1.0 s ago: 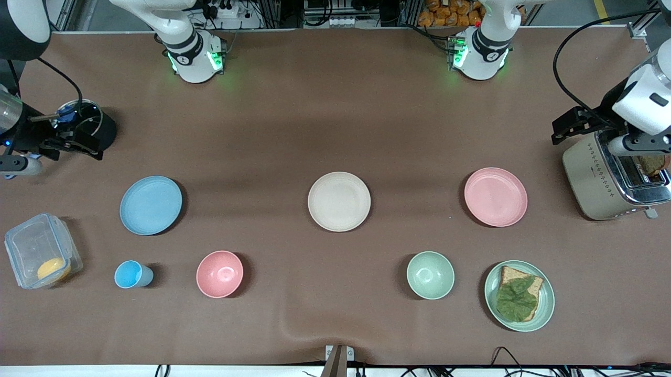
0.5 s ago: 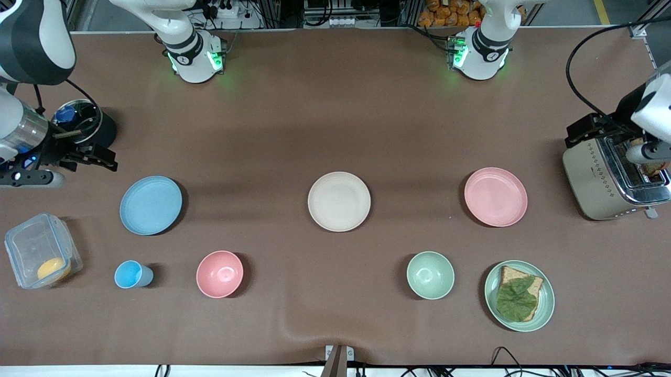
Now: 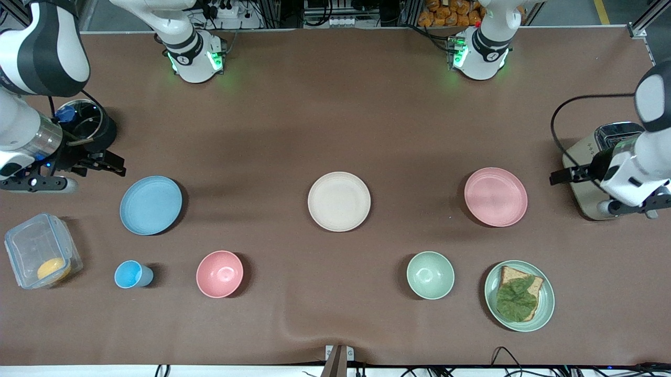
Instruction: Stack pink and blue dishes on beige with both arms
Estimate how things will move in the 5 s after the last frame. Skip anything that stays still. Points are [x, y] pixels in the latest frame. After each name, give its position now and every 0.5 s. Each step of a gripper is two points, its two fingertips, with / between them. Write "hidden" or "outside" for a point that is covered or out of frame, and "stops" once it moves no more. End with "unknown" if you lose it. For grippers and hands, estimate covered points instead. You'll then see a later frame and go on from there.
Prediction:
pink plate: [496, 197] [496, 197] [496, 197] [496, 197] [497, 198] [489, 206] [433, 202] [368, 194] [352, 197] [344, 200] [341, 200]
blue plate: [151, 205] [151, 205] [151, 205] [151, 205] [151, 205] [151, 205] [151, 205] [155, 207] [149, 201] [157, 194] [195, 193]
robot's left gripper: [552, 181]/[587, 176] [538, 199]/[565, 192] [526, 201]/[551, 194] [519, 201]/[538, 195] [519, 199]/[531, 196] [523, 202]/[525, 202] [467, 194]/[468, 193] [397, 184]/[398, 184] [376, 187]/[377, 187] [370, 189]/[371, 189] [370, 190]/[371, 189]
robot's right gripper: [87, 173]/[123, 173] [88, 174]/[123, 175] [89, 174]/[124, 174] [89, 176]/[123, 178] [86, 187]/[114, 189] [106, 202]/[132, 203] [119, 205]/[139, 205] [128, 207]/[132, 207] [122, 203]/[123, 203] [113, 193]/[114, 193] [157, 197]/[158, 197]

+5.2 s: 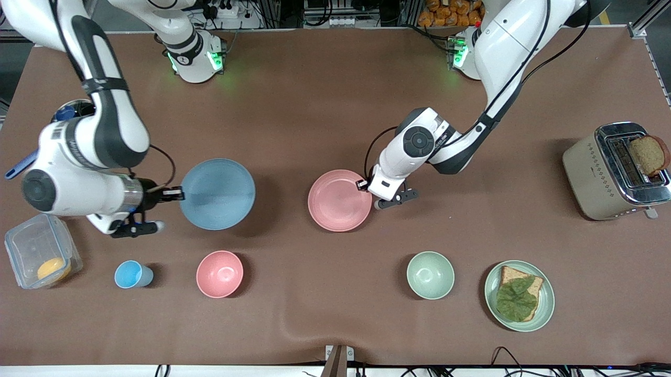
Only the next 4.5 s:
blue plate: [217, 194] [269, 193] [283, 194] [317, 193] [338, 194] [340, 198] stops
robot's left gripper: [366, 189]/[368, 189] [366, 191]/[367, 190] [366, 202]/[383, 196] [491, 215]/[522, 201] [544, 178]/[585, 170] [559, 157]/[603, 152] [548, 153]/[591, 149] [537, 149]/[579, 145] [538, 146]/[579, 142] [543, 147]/[584, 142]
robot's right gripper: [182, 196]/[183, 196] [235, 190]/[236, 190] [250, 190]/[251, 190] [289, 185]/[290, 186] [312, 184]/[313, 185] [292, 189]/[302, 191] [188, 199]/[217, 200] [107, 186]/[139, 181] [72, 148]/[110, 144] [67, 141]/[110, 135]

